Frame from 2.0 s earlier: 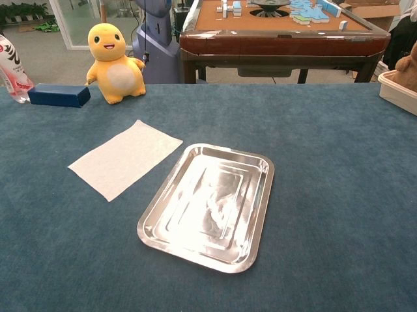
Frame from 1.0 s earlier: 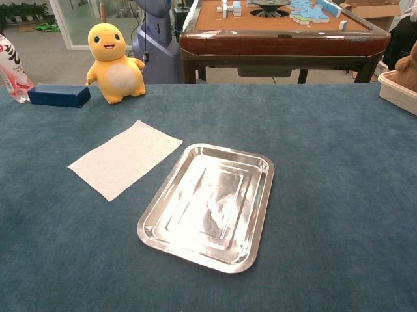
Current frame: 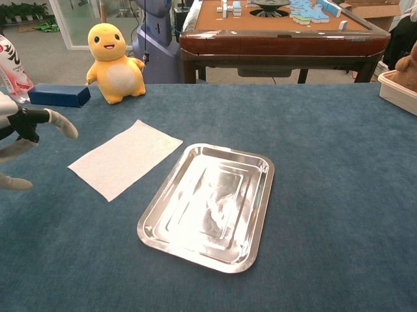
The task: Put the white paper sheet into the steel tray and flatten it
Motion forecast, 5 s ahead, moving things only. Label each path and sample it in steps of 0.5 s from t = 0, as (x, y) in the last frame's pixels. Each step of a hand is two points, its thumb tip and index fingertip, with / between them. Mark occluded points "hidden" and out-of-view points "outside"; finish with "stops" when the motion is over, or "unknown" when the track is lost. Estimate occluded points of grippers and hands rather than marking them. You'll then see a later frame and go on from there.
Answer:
five-fingered robot hand: (31, 186)/(76, 136) (53, 188)/(95, 145) (70, 192)/(105, 156) (81, 194)/(112, 161) (87, 194)/(111, 167) (91, 194)/(112, 171) (92, 195)/(111, 173) (93, 198)/(111, 175) (94, 200)/(108, 181) (95, 201)/(108, 183) (100, 198)/(111, 181)

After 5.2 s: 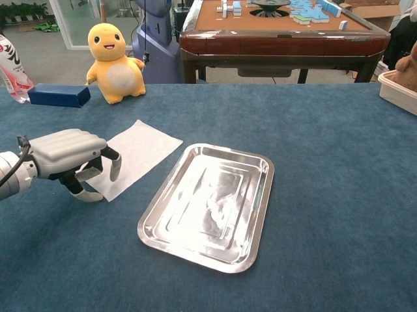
white paper sheet: (124, 159) (124, 158) (125, 157) (125, 155) (127, 153) (127, 151) (129, 150) (131, 151) (136, 155) (142, 163) (156, 172)
five-fingered robot hand: (102, 197)/(113, 180) (103, 197)/(113, 181) (105, 195)/(112, 181) (107, 192)/(110, 182) (108, 187)/(109, 181) (107, 180)/(107, 177) (106, 174)/(106, 171) (107, 167)/(108, 164) (107, 170)/(108, 166) (112, 182)/(113, 180) (122, 197)/(122, 194)

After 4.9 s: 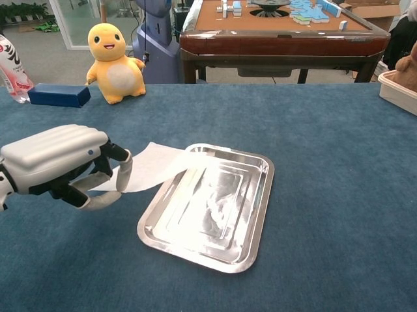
white paper sheet: (152, 170) (171, 181) (190, 197) (194, 198) (197, 201) (207, 207) (205, 215) (205, 219) stops
five-fingered robot hand: (119, 194)/(120, 190) (131, 211)/(132, 207) (149, 222)/(150, 218) (154, 225)/(155, 222) (161, 233)/(162, 229) (171, 239)/(172, 235) (170, 247)/(185, 232) (159, 256)/(192, 215) (144, 232)/(188, 198) (137, 212)/(184, 201) (143, 213)/(183, 215)

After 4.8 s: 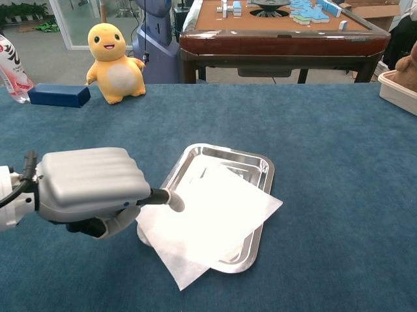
white paper sheet: (205, 219) (205, 219) (205, 219) (205, 217) (209, 215) (214, 214) (214, 209) (213, 204) (212, 201) (213, 203) (215, 204)
five-fingered robot hand: (138, 209)/(181, 209) (150, 220)/(186, 223) (154, 224)/(187, 227) (156, 228)/(186, 231) (161, 229)/(189, 232) (167, 227)/(195, 230) (169, 222)/(195, 225) (169, 216)/(194, 218) (169, 213)/(194, 215) (169, 218)/(195, 219) (170, 222)/(200, 218)

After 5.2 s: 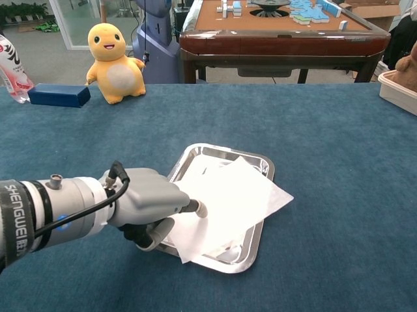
white paper sheet: (216, 203) (216, 203) (216, 203) (216, 203) (216, 203) (216, 203) (216, 203) (212, 201) (208, 200) stops
five-fingered robot hand: (172, 222)/(203, 216) (175, 192)/(208, 186) (172, 179)/(202, 177) (178, 174)/(205, 175) (191, 171)/(216, 172) (196, 172)/(217, 174) (194, 179)/(214, 181) (191, 181)/(209, 183) (187, 183)/(204, 184) (186, 188)/(204, 188) (184, 187)/(202, 185)

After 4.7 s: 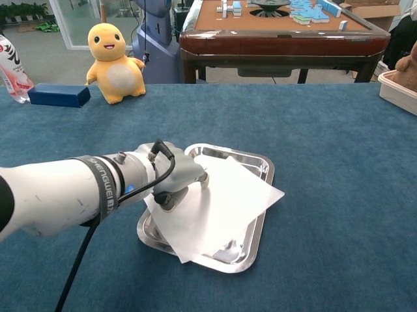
white paper sheet: (208, 203) (205, 198) (203, 195) (203, 195) (203, 196) (203, 196) (203, 196) (203, 196) (203, 196) (203, 199) (203, 203)
five-fingered robot hand: (186, 189)/(204, 187) (182, 187)/(200, 183) (179, 185)/(195, 180) (173, 176)/(194, 169) (165, 169)/(192, 161) (153, 177)/(185, 171) (153, 191)/(184, 184) (152, 203)/(182, 197) (149, 212)/(178, 205) (148, 219)/(177, 212) (148, 226)/(177, 218)

